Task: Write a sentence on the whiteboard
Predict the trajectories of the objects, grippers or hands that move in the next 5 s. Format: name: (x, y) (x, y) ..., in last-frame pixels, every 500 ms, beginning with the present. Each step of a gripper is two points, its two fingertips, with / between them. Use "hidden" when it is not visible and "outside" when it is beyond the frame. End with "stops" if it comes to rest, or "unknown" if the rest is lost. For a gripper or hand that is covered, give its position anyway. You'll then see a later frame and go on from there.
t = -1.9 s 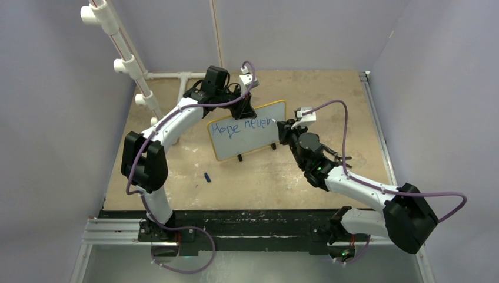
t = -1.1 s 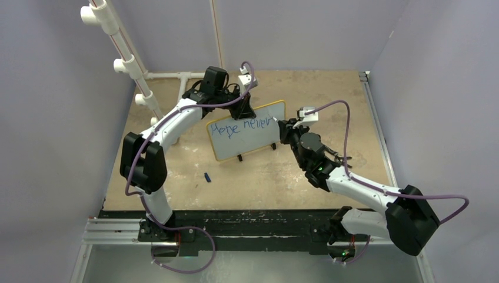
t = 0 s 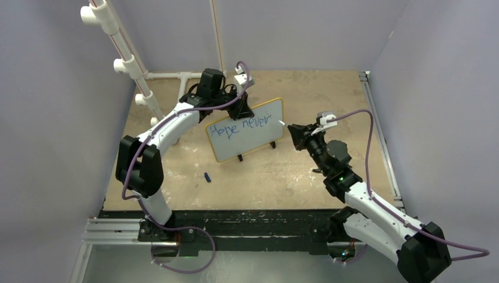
white marker pen: (288, 127) (286, 129) (269, 141) (255, 149) (242, 152) (239, 151) stops
robot's left gripper: (254, 114)/(255, 115) (258, 111)/(259, 112) (249, 99)/(261, 111) (212, 89)/(231, 98) (199, 125)/(216, 132) (209, 132)/(219, 136) (213, 133)/(217, 135) (215, 134)/(217, 135) stops
robot's right gripper: (290, 125)/(291, 125) (288, 128)/(289, 127) (272, 138)/(272, 138) (258, 144)/(259, 144) (241, 149)/(241, 149) (240, 148)/(241, 147) stops

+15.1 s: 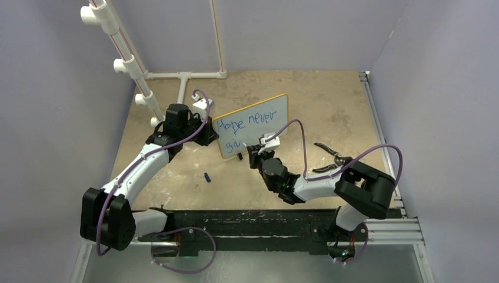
robot's right gripper: (249, 146)/(250, 145) (249, 146)/(250, 146) (251, 144)/(252, 144) (250, 141)/(251, 141) (247, 145)/(248, 145) (250, 148)/(251, 147) (253, 142)/(254, 142) (256, 140)/(257, 139) (256, 138)/(257, 138) (254, 140)/(255, 140) (254, 142)/(255, 142)

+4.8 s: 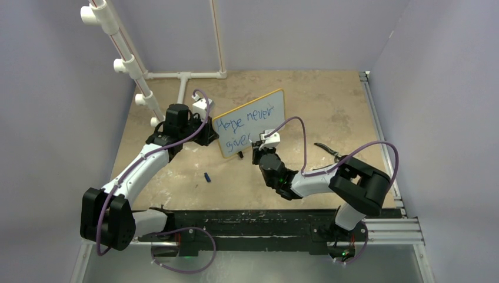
white marker pen: (253, 145) (255, 146) (254, 147) (263, 138) (264, 134) (263, 136) (264, 138) (265, 137) stops
robot's right gripper: (254, 142)/(255, 142) (256, 144)/(256, 144) (253, 144)/(254, 144) (261, 136)/(262, 136) (264, 131)/(265, 131) (263, 133)/(264, 133) (264, 136)/(265, 136) (265, 133)/(266, 133) stops

